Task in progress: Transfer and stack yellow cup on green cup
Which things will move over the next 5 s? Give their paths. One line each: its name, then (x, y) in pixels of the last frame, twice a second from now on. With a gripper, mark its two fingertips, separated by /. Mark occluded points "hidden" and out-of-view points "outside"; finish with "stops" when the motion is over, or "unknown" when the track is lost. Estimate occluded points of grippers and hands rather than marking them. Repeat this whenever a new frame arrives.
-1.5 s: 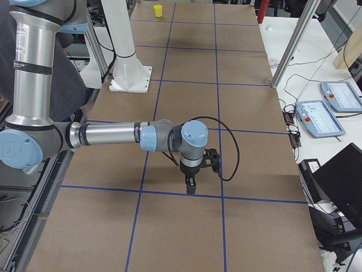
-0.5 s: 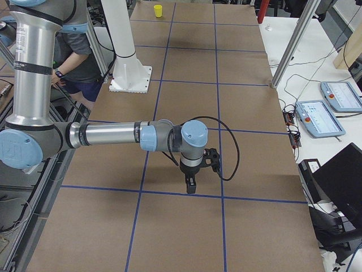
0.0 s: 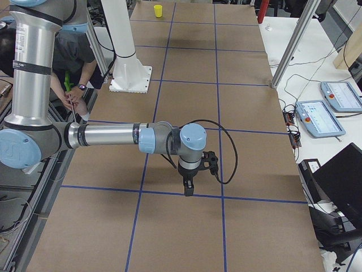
robot's left gripper: outside outside outside outside outside outside outside outside outside outside outside/(184, 1)
robot's right gripper: (184, 174)/(187, 193) (184, 173)/(187, 192) (186, 172)/(189, 191) (184, 173)/(187, 193) (182, 175)/(184, 194) (179, 177)/(181, 196) (178, 178)/(180, 198) stops

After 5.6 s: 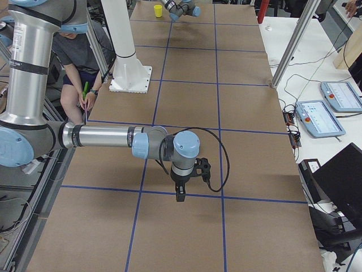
robot's left gripper: (167, 7)/(173, 6) (162, 11)/(168, 9) (159, 11)/(164, 8) (157, 12)/(162, 9) (156, 13)/(159, 10) (154, 13)/(158, 10) (154, 13)/(157, 10) (153, 12)/(156, 10) (150, 2)/(154, 1) outside outside

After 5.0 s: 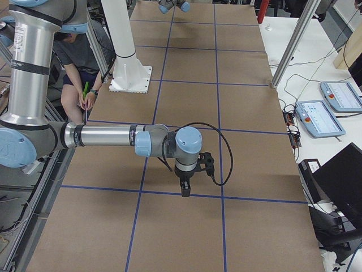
yellow cup: hidden hidden hidden hidden hidden hidden hidden (223, 9) (215, 21) (206, 34) (190, 41)
robot's left gripper: outside outside outside outside outside outside/(228, 1) outside/(230, 2) (228, 7)/(227, 13) (223, 24)/(219, 28) (211, 38)/(204, 40) (195, 46)/(186, 47)
robot's right gripper: (181, 174)/(184, 193) (182, 172)/(184, 192) (181, 173)/(184, 192) (181, 173)/(183, 192) (181, 173)/(184, 192) (181, 173)/(184, 192) (182, 172)/(184, 192) (182, 172)/(184, 191) (183, 168)/(185, 187) (186, 163)/(191, 182) (194, 158)/(200, 177)

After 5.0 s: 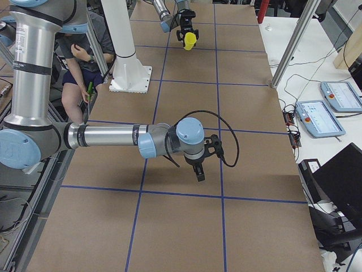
robot's left gripper: (195, 46)/(185, 47) (188, 46)/(178, 46) stops
robot's right gripper: (194, 158)/(200, 176) (200, 142)/(206, 161) (206, 110)/(212, 128) (208, 69)/(212, 85) (198, 50)/(199, 65) (188, 39)/(188, 53) (185, 36)/(184, 49) (183, 41)/(182, 53) stops

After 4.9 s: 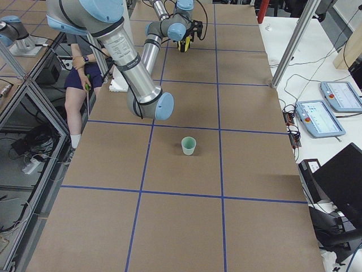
yellow cup: (183, 44) (183, 43) (183, 43) (182, 43) (182, 43) (186, 51) (190, 59) (201, 70) (206, 83) (203, 100) (199, 116)
robot's left gripper: (188, 48)/(178, 48) (188, 48)/(178, 48) (187, 48)/(177, 48) (187, 47)/(177, 47) (188, 45)/(174, 45) (188, 46)/(174, 45) (189, 46)/(176, 45) (198, 45)/(186, 47) (209, 38)/(200, 43) (213, 27)/(206, 33) (216, 13)/(209, 19)
robot's right gripper: (183, 40)/(182, 52) (183, 42)/(182, 52) (182, 46)/(182, 49) (182, 47)/(182, 48) (182, 47)/(182, 47) (181, 51)/(181, 51) (189, 62)/(189, 63) (203, 70)/(203, 71) (207, 87)/(207, 88) (206, 106)/(206, 106) (202, 122)/(203, 122)

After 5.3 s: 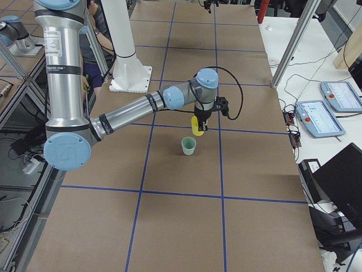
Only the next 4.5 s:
yellow cup: (197, 126) (194, 133) (190, 140) (189, 142) (188, 144) (188, 144) (188, 144) hidden hidden hidden
robot's left gripper: (217, 8)/(210, 14) (217, 6)/(210, 12) (217, 6)/(210, 12) (217, 5)/(210, 11) (217, 5)/(210, 11) (217, 4)/(210, 10) outside/(210, 1) outside outside outside
robot's right gripper: (200, 129)/(200, 130) (196, 140)/(196, 141) (193, 142)/(193, 142) (192, 141)/(192, 141) (190, 140)/(191, 141) (191, 131)/(194, 145) (200, 145)/(204, 161) (194, 167)/(199, 185) (189, 175)/(193, 194) (188, 176)/(192, 196)

